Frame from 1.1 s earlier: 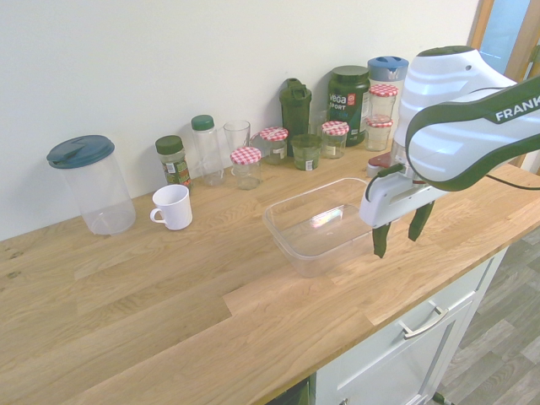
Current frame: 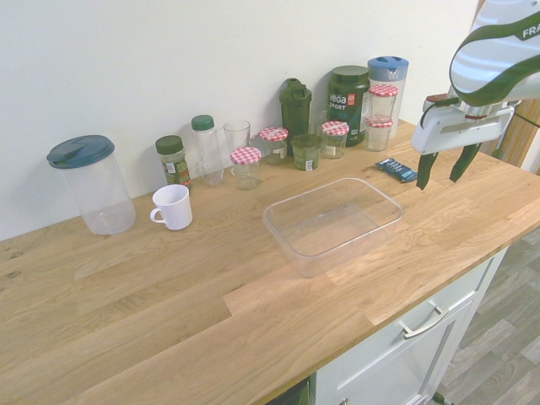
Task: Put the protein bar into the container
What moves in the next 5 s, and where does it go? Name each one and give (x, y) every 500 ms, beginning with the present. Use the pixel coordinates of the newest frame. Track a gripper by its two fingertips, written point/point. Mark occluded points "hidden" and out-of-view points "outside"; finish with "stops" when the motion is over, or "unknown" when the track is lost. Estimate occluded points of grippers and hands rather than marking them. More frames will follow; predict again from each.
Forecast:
blue protein bar: (398, 170) (398, 170) (398, 170) (398, 170) (398, 170) (398, 170) (398, 170) (398, 170) (387, 167) (370, 168) (351, 179)
robot gripper: (421, 188)/(453, 181) (410, 171)/(440, 163) (403, 164)/(431, 155) (401, 174)/(428, 164) (400, 178)/(426, 169) (400, 179)/(423, 171) (400, 179)/(420, 172) (401, 180)/(416, 174) (390, 177)/(405, 171) (375, 179)/(390, 172) (357, 191)/(372, 183)

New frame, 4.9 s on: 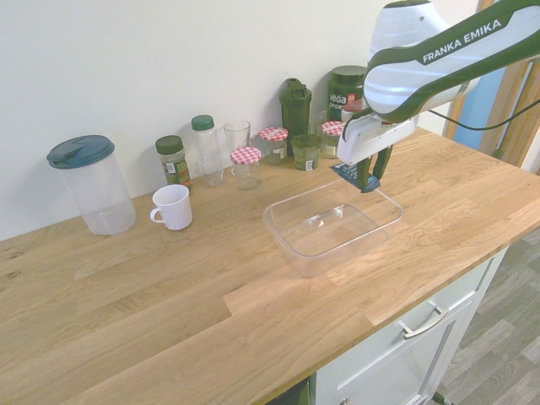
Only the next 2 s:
blue protein bar: (355, 176) (340, 188) (345, 202) (346, 213) (345, 218)
robot gripper: (361, 188)/(376, 181) (346, 199)/(360, 191) (346, 213)/(359, 206) (347, 225)/(361, 217) (347, 230)/(360, 222)

